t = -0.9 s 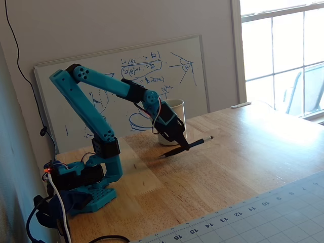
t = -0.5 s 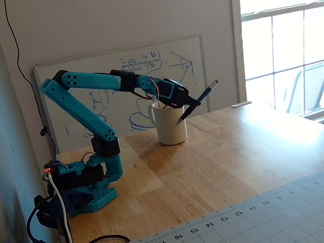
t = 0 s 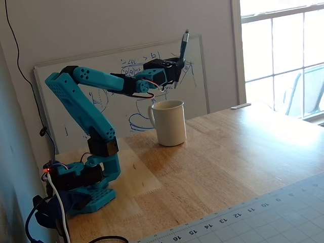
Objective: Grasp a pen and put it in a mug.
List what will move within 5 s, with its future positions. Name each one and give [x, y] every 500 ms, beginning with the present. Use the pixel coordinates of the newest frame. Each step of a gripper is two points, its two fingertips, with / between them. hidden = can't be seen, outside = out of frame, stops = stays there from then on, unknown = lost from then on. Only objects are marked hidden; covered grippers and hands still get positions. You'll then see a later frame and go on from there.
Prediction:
dark pen with silver top: [182, 59] [171, 76] [164, 95] [169, 109] [171, 115] stops
black robot gripper: [184, 63]/[181, 61] [174, 78]/[170, 77] [168, 89]/[164, 89] [177, 81]/[165, 89] [182, 91]/[169, 99] [178, 109]/[173, 118] [164, 132]/[157, 139] [160, 141]/[155, 147] [159, 150]/[155, 155] [161, 157]/[156, 161] [162, 162]/[158, 167]

